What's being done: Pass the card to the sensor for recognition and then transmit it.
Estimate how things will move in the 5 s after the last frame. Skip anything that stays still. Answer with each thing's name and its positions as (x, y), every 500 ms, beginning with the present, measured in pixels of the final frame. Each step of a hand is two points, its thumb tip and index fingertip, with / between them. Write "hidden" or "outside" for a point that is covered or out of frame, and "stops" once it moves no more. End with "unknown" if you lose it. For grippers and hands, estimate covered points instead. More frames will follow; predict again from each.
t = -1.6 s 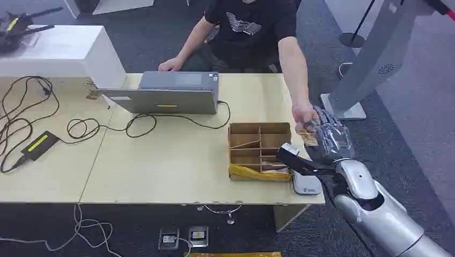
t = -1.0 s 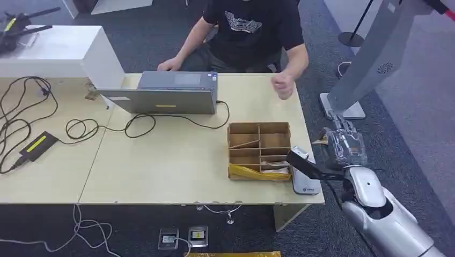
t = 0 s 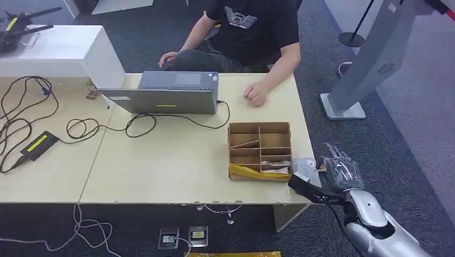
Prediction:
yellow printed card: (323, 170) (317, 177) (313, 181) (311, 161) (304, 136) (292, 141) (280, 146) (280, 142) (286, 135) (289, 133) hidden
robot hand: (321, 174)/(318, 167) (314, 181)/(313, 173) (310, 184)/(308, 176) (310, 165)/(307, 157) (305, 140)/(302, 132) (293, 145)/(290, 137) (281, 150)/(278, 142) (281, 146)/(278, 138) (288, 139)/(285, 131) (292, 139)/(290, 125) (295, 143)/(298, 117)
human hand on the left: (168, 60)/(160, 66) (168, 61)/(160, 68) (169, 61)/(161, 69) (175, 62)/(167, 68) (186, 63)/(177, 67) (188, 66)/(179, 68) (190, 68)/(181, 70) stops
human hand on the right: (245, 94)/(247, 99) (245, 94)/(247, 99) (244, 94)/(246, 99) (251, 94)/(252, 99) (262, 91)/(262, 99) (266, 86)/(265, 99) (269, 82)/(269, 99) (275, 87)/(274, 104) (283, 102)/(277, 110) (290, 111)/(281, 113) (301, 109)/(291, 113)

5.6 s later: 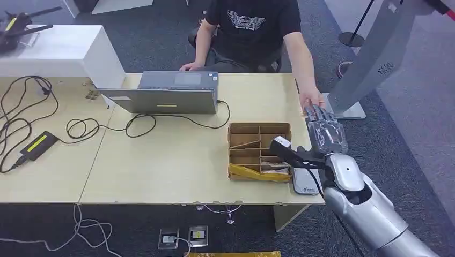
yellow printed card: hidden (284, 98) (256, 97) stops
robot hand: (299, 148)/(306, 108) (304, 152)/(309, 108) (310, 157)/(314, 109) (313, 159)/(315, 112) (320, 157)/(314, 110) (305, 177)/(300, 129) (286, 202)/(282, 153) (269, 206)/(271, 160) (260, 204)/(262, 160) (259, 194)/(263, 152) (266, 185)/(270, 143)
human hand on the right: (314, 107)/(304, 112) (281, 96)/(278, 102) (247, 94)/(252, 102) (249, 96)/(252, 101) stops

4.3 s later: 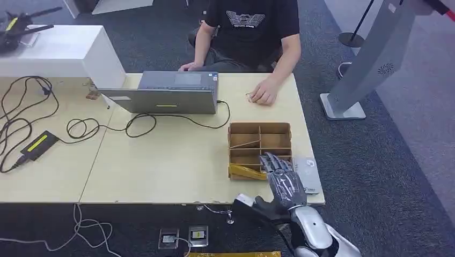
robot hand: (257, 198)/(260, 156) (263, 188)/(267, 147) (270, 179)/(274, 137) (269, 177)/(273, 134) (264, 180)/(267, 138) (258, 186)/(259, 145) (260, 188)/(260, 148) (262, 188)/(262, 149) (265, 185)/(267, 145) (269, 179)/(271, 140) (275, 168)/(276, 148)

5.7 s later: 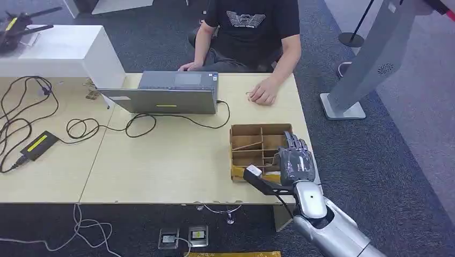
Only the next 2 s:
pale beige card: (277, 160) (274, 145) (271, 130) (270, 126) (273, 123)
robot hand: (277, 165)/(276, 156) (277, 148)/(275, 140) (277, 131)/(273, 123) (277, 126)/(273, 119) (279, 124)/(276, 116)
human hand on the right: (250, 95)/(251, 100) (250, 94)/(252, 99) (251, 93)/(253, 98) (258, 75)/(264, 88) (260, 93)/(259, 108)

